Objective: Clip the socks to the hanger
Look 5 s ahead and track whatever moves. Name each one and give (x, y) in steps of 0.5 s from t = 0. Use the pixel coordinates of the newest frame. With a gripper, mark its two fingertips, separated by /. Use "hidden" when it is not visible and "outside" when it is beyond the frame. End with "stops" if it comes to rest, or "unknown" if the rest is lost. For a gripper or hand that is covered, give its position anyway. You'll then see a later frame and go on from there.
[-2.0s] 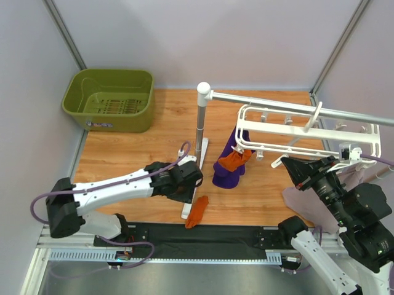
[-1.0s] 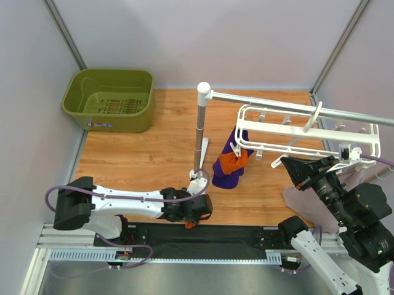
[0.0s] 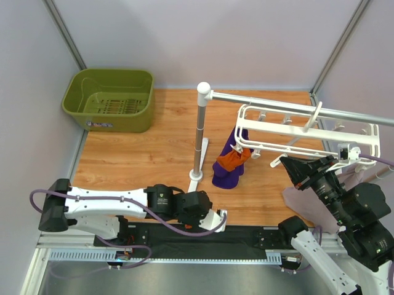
orange sock: (197, 212) (197, 212) (197, 212) (197, 212) hidden (243, 202) (259, 193) (266, 182) (265, 179) (266, 183) (270, 179)
robot's left gripper: (196, 206)/(194, 217) (193, 208)/(188, 215) (198, 218)/(192, 223) (199, 222)/(199, 222) (213, 218)/(213, 218) (236, 202)/(236, 202) (259, 185)/(259, 185) (263, 174)/(263, 174) (263, 175)/(263, 175) (264, 180)/(264, 180) (269, 174)/(269, 174)

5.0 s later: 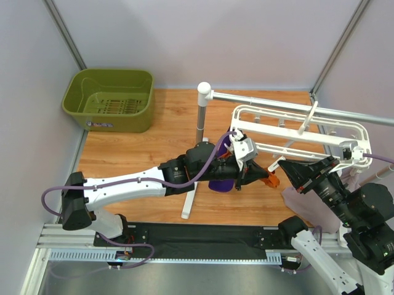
orange sock: (270, 179) (269, 173) (265, 164) (265, 162) (265, 161) (265, 161) (269, 161) (277, 163) (263, 166) (270, 168) (271, 172)
robot's left gripper: (268, 175)/(268, 175) (266, 169)/(266, 169) (265, 162)/(265, 162) (266, 161)/(266, 161) (267, 159)/(267, 159) (267, 159)/(267, 159) (267, 159)/(267, 159) (261, 154)/(272, 171) (251, 160)/(262, 180) (218, 181)/(223, 199) (183, 185)/(186, 196)
robot's right gripper: (281, 161)/(282, 160) (281, 160)/(282, 160) (280, 160)/(280, 160) (280, 160)/(280, 160) (280, 160)/(280, 160) (280, 160)/(280, 160) (273, 168)/(280, 165) (275, 174)/(288, 169) (284, 178)/(298, 173) (269, 192)/(284, 189) (253, 191)/(266, 193)

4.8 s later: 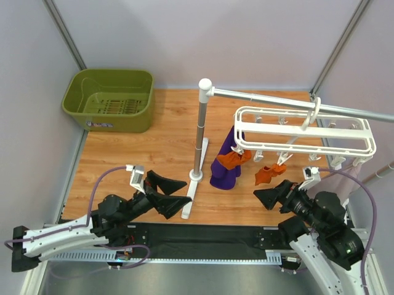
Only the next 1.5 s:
orange sock: (269, 174) (274, 168) (283, 171) (272, 170)
robot's left gripper: (188, 183)/(192, 196) (180, 185)/(178, 198) stops
robot's right gripper: (256, 191)/(270, 192) (249, 188)/(262, 193) (244, 186)/(256, 193) (243, 179)/(253, 185)

